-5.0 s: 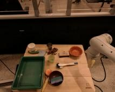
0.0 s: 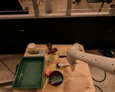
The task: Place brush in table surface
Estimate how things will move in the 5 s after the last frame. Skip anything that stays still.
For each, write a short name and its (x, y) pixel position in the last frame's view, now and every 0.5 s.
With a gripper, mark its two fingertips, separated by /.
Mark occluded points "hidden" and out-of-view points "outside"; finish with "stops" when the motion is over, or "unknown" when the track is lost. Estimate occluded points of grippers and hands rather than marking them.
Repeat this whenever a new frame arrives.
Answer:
robot gripper: (73, 71)/(70, 63) (73, 71)/(70, 63) (73, 71)/(70, 63) (72, 71)/(70, 63) (73, 71)/(70, 63) (73, 71)/(69, 62) (73, 71)/(68, 62) (73, 70)/(68, 62) (73, 69)/(69, 63) (73, 67)/(71, 64) (74, 65)/(73, 64)

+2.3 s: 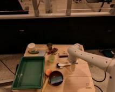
robot gripper: (73, 71)/(69, 62) (73, 71)/(69, 62) (73, 70)/(68, 62) (73, 70)/(68, 62) (73, 68)/(70, 63) (73, 66)/(72, 64) (76, 64)/(75, 63) (75, 64)/(74, 63) (75, 65)/(74, 64) (74, 66)/(73, 65) (73, 67)/(71, 64)

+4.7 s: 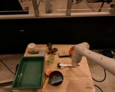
white dish brush with black bristles: (67, 66) (67, 66) (67, 66) (68, 66) (68, 66) (66, 65) (68, 61) (69, 60) (73, 61) (75, 64) (74, 66)
robot gripper: (73, 66)/(72, 64) (73, 69)/(70, 64) (74, 71)/(68, 62) (71, 69)/(68, 64) (70, 67)/(69, 65) (68, 66)/(67, 64) (69, 63)/(68, 61) (71, 61)/(69, 60) (75, 63)/(73, 61) (76, 65)/(75, 63) (75, 67)/(74, 65)

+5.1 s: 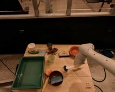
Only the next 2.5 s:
white dish brush with black bristles: (74, 66) (73, 67) (73, 68) stops
robot gripper: (75, 68)/(74, 66) (75, 69)/(73, 67) (74, 70)/(73, 67) (75, 71)/(72, 67) (77, 73)/(71, 65) (78, 74)/(72, 64)

